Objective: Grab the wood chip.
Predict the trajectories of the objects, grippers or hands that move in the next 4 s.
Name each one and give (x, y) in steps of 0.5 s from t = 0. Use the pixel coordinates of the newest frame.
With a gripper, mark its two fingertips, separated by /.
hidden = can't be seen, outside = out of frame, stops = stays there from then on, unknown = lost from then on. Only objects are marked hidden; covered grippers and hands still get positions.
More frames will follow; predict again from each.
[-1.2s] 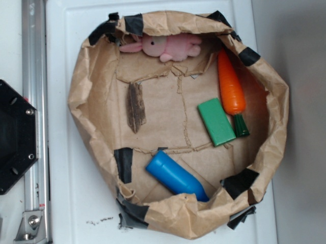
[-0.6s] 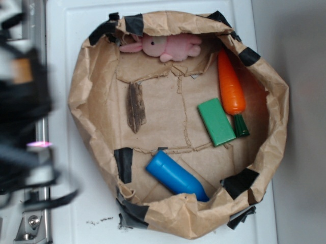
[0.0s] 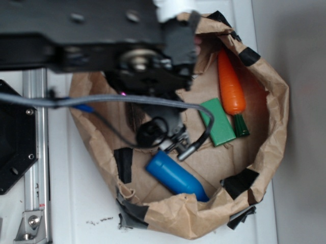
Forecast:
black robot gripper: (113, 84)/(155, 97) (121, 93)/(159, 104) (104, 102)/(143, 110) (107, 98)/(145, 108) (111, 96)/(149, 107) (114, 95)/(150, 107) (116, 94)/(152, 108) (130, 97)/(144, 105) (138, 94)/(149, 104)

